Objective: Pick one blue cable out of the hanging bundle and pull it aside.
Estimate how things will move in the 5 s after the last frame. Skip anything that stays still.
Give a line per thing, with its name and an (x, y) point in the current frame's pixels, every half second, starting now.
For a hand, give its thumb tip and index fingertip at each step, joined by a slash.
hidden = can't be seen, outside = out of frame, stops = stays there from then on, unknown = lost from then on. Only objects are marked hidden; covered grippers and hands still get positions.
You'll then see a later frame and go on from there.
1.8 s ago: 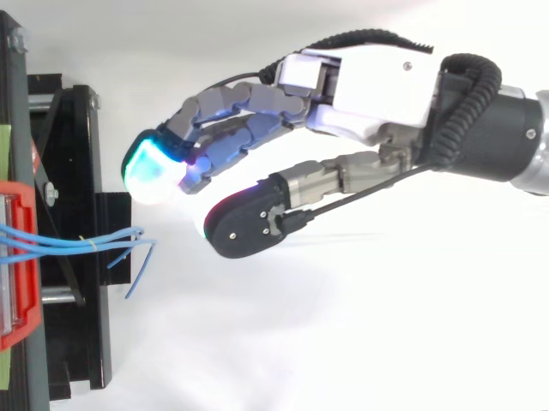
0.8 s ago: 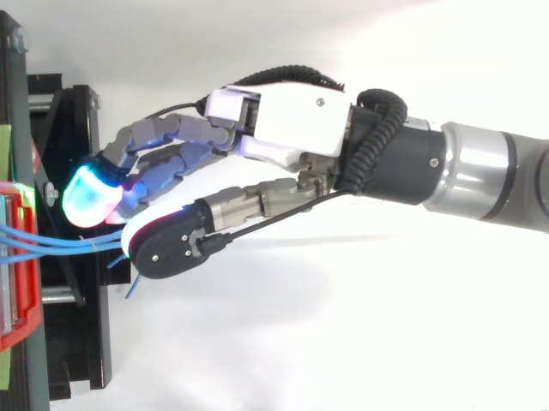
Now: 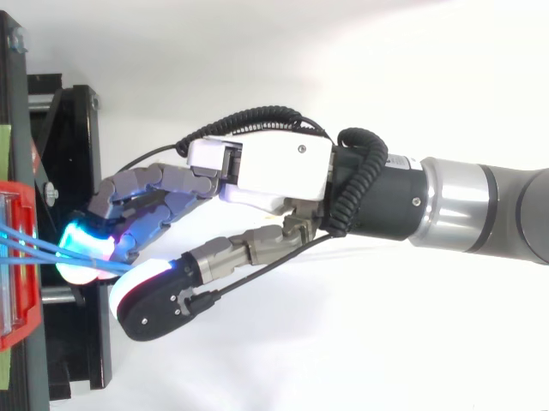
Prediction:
blue cable: (77, 255) (79, 255) (81, 258) (81, 259) (85, 263) (88, 266) (90, 266) (93, 266) (94, 267) (99, 265) (103, 253)
blue cable: (88, 264) (89, 263) (89, 267) (90, 269) (92, 273) (95, 276) (96, 275) (98, 274) (99, 276) (103, 273) (106, 260)
blue cable: (77, 262) (79, 262) (81, 266) (81, 274) (84, 279) (86, 283) (89, 283) (91, 283) (93, 285) (98, 285) (101, 275)
robot hand with glowing fingertips: (118, 307)/(77, 274) (120, 301)/(88, 274) (119, 309)/(93, 284) (119, 313)/(95, 285) (125, 315)/(99, 290) (130, 318)/(102, 295) (132, 321)/(108, 296) (133, 324)/(113, 298) (136, 326)/(118, 300) (155, 331)/(123, 300) (153, 307)/(130, 284)

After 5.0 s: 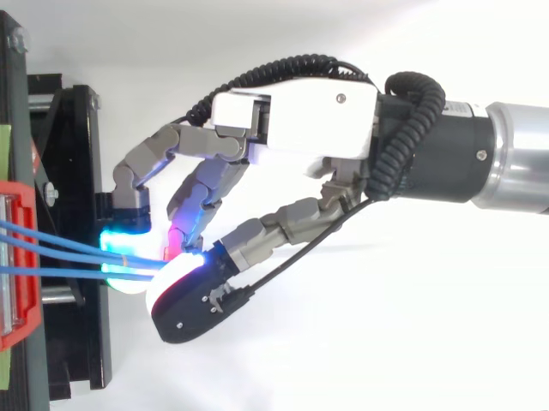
blue cable: (103, 253) (105, 248) (106, 236) (107, 228) (109, 227) (114, 228) (122, 229) (118, 229) (124, 225) stops
blue cable: (106, 260) (109, 256) (110, 245) (110, 236) (111, 236) (114, 236) (118, 234) (117, 238) (120, 230) stops
blue cable: (101, 275) (104, 271) (104, 262) (103, 253) (104, 253) (105, 256) (105, 259) stops
robot hand with glowing fingertips: (153, 307)/(130, 284) (165, 309)/(131, 279) (153, 283)/(131, 267) (141, 263)/(132, 255) (145, 263)/(134, 252) (146, 262)/(136, 255) (139, 258)/(136, 259) (143, 267)/(137, 258) (136, 254)/(136, 257) (132, 243)/(136, 255) (144, 263)/(139, 255)

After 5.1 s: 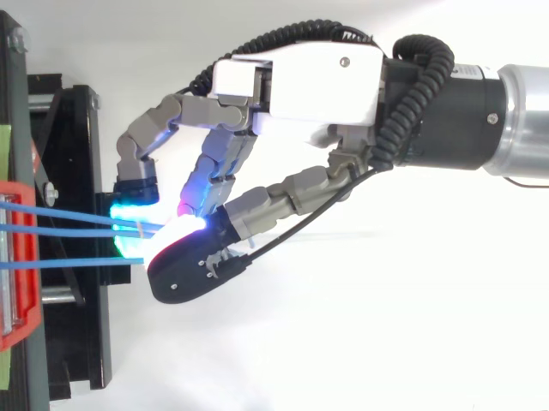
blue cable: (122, 223) (125, 223) (125, 224) (125, 223) (125, 220) (127, 221) (129, 219) (129, 217) (129, 214) (130, 215) (133, 217)
blue cable: (105, 261) (105, 265) (63, 255) (71, 256) (77, 254) stops
robot hand with glowing fingertips: (148, 271)/(140, 255) (170, 283)/(142, 254) (160, 267)/(146, 256) (167, 263)/(151, 254) (174, 265)/(156, 251) (177, 266)/(157, 250) (203, 280)/(159, 248) (197, 274)/(162, 246) (191, 267)/(164, 243) (193, 269)/(168, 244) (177, 256)/(166, 245)

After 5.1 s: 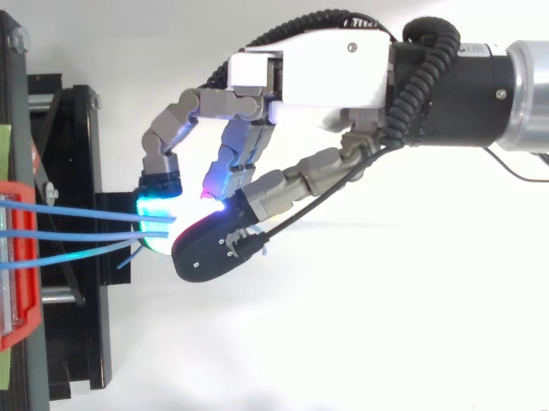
blue cable: (134, 218) (134, 217) (134, 218) (136, 213) (136, 217) (139, 205) (142, 191) (146, 187) (154, 191) (158, 195) (161, 199)
blue cable: (127, 235) (130, 238) (129, 242) (130, 239) (130, 242) (126, 237) (113, 232) (78, 232) (87, 230) stops
robot hand with glowing fingertips: (172, 252)/(166, 246) (176, 253)/(168, 242) (204, 268)/(165, 247) (178, 246)/(168, 241) (204, 263)/(168, 242) (199, 238)/(173, 228) (190, 208)/(179, 212) (196, 204)/(186, 207) (211, 211)/(202, 211) (222, 216)/(212, 214) (231, 219)/(219, 218)

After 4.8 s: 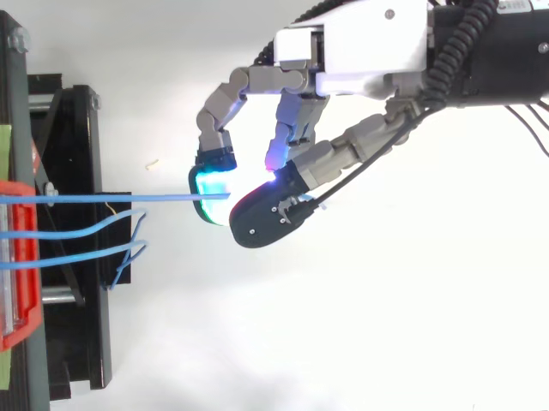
robot hand with glowing fingertips: (229, 219)/(219, 217) (233, 219)/(220, 219) (237, 219)/(220, 222) (241, 219)/(221, 224) (253, 220)/(233, 225) (265, 221)/(244, 225) (267, 212)/(246, 218) (265, 220)/(247, 226) (263, 214)/(250, 225) (260, 205)/(251, 224) (257, 200)/(253, 220)

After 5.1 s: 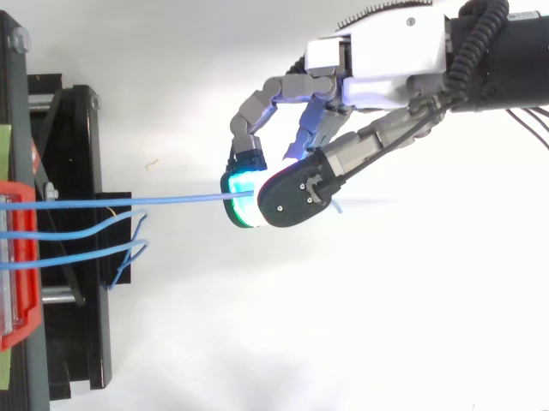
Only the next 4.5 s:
robot's hand: (311, 205) (316, 203) (317, 212) stops

